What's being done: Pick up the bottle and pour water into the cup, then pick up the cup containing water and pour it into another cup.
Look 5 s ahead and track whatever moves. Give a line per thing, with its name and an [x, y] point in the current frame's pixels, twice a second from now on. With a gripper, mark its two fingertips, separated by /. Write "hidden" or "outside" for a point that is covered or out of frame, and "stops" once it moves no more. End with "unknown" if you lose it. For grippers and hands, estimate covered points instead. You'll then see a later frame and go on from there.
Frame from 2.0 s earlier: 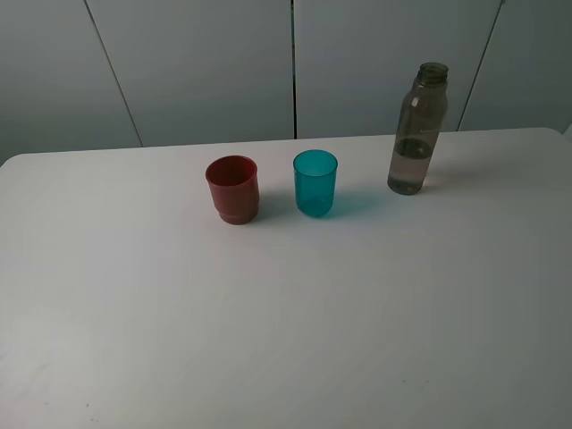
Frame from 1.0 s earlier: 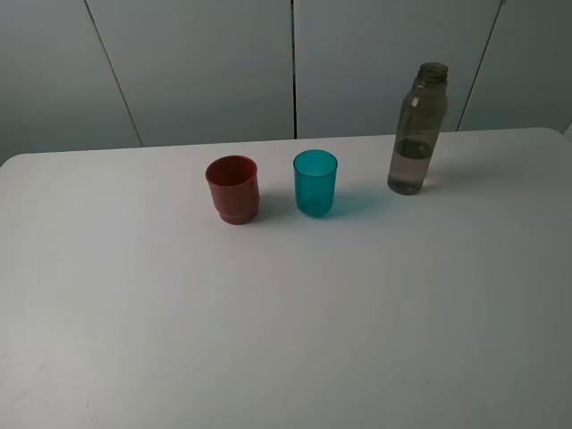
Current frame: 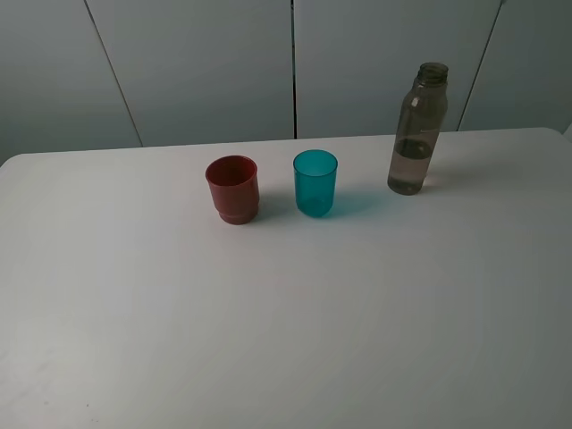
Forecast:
black robot gripper: outside outside [538, 134]/[542, 117] [484, 167]/[494, 151] [431, 200]/[447, 185] [415, 193]/[437, 182] [400, 186]/[426, 179] [387, 177]/[419, 175] [387, 165]/[424, 166] [379, 155]/[423, 154] [376, 154]/[422, 152]

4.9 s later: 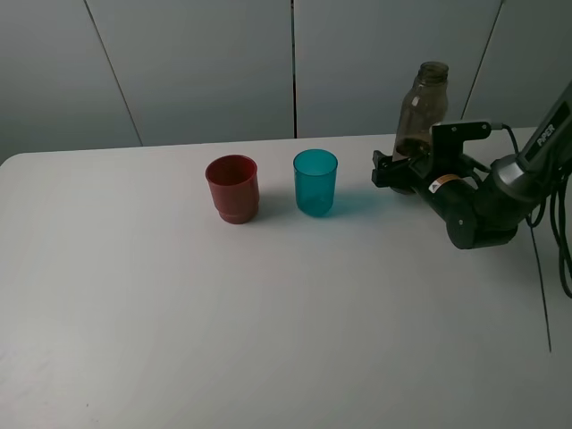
smoky transparent bottle: [418, 131] [418, 130] [417, 130] [417, 130] [409, 99] [387, 110] [375, 121] [370, 121] [369, 111] [371, 114] [376, 115]
black robot gripper: [376, 155]/[422, 153] [378, 150]/[422, 150] [384, 148]/[421, 148] [385, 147]/[420, 147] [381, 126]/[416, 116] [373, 140]/[402, 119] [364, 149]/[388, 122] [360, 148]/[378, 115] [361, 138]/[376, 101] [367, 138]/[378, 100] [372, 138]/[382, 99]

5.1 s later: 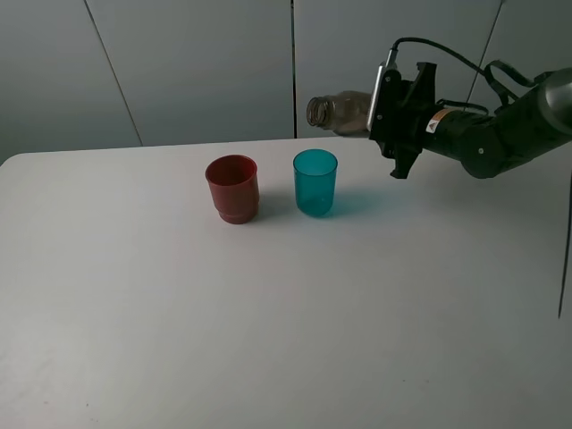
smoky transparent bottle: [376, 115] [381, 116] [385, 115] [384, 118] [383, 116] [383, 114] [382, 111] [382, 108] stops
black robot gripper: [373, 138]/[382, 99] [379, 138]/[386, 98] [383, 138]/[389, 97] [385, 139]/[388, 99] [386, 138]/[387, 97] [387, 134]/[386, 94] [387, 131]/[385, 91] [388, 128]/[384, 88] [389, 124]/[382, 85] stops

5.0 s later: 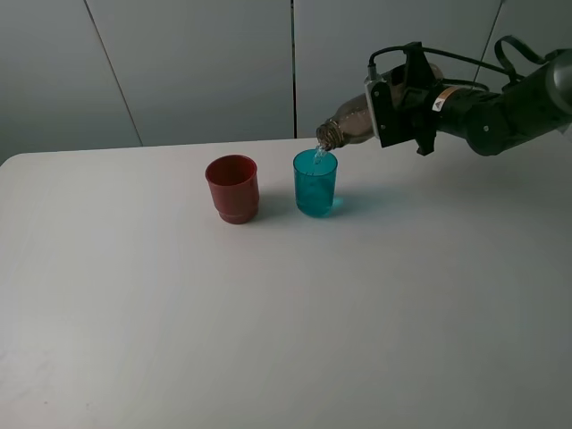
smoky transparent bottle: [382, 105] [383, 103] [383, 100] [384, 100] [385, 98] [382, 95] [380, 94] [377, 93] [385, 88] [428, 69] [470, 50]
black robot gripper: [392, 123]/[382, 84] [394, 121]/[382, 82] [395, 118]/[382, 80] [396, 117]/[381, 80] [397, 115]/[380, 79] [396, 111]/[376, 76] [395, 110]/[372, 76] [391, 110]/[372, 75] [390, 106]/[385, 71] [415, 85]/[430, 66] [439, 64]/[475, 62]

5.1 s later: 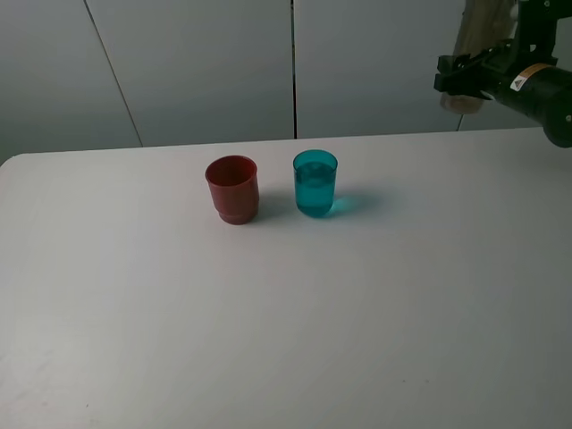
smoky transparent bottle: [477, 47] [478, 73] [478, 99] [477, 116] [474, 122] stops
black robot gripper: [443, 61]/[483, 61] [443, 89]/[482, 89] [443, 118]/[481, 117] [442, 135]/[479, 135] [438, 139]/[479, 140] [437, 140]/[480, 141] [436, 143]/[479, 142] [440, 154]/[478, 149] [455, 185]/[478, 168] [415, 197]/[450, 176] [363, 210]/[408, 181]

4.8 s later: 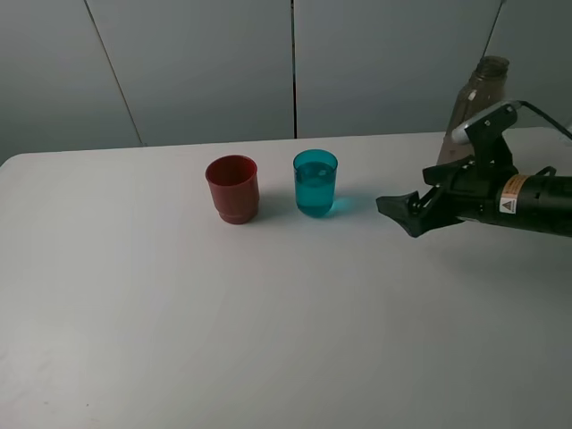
black robot gripper: [377, 204]/[425, 174] [344, 219]/[385, 189] [330, 214]/[369, 185] [315, 218]/[352, 187] [307, 211]/[343, 179] [302, 206]/[338, 176] [290, 203]/[327, 172] [287, 199]/[323, 170] [286, 196]/[320, 170] [283, 191]/[314, 170] [282, 190]/[311, 171]

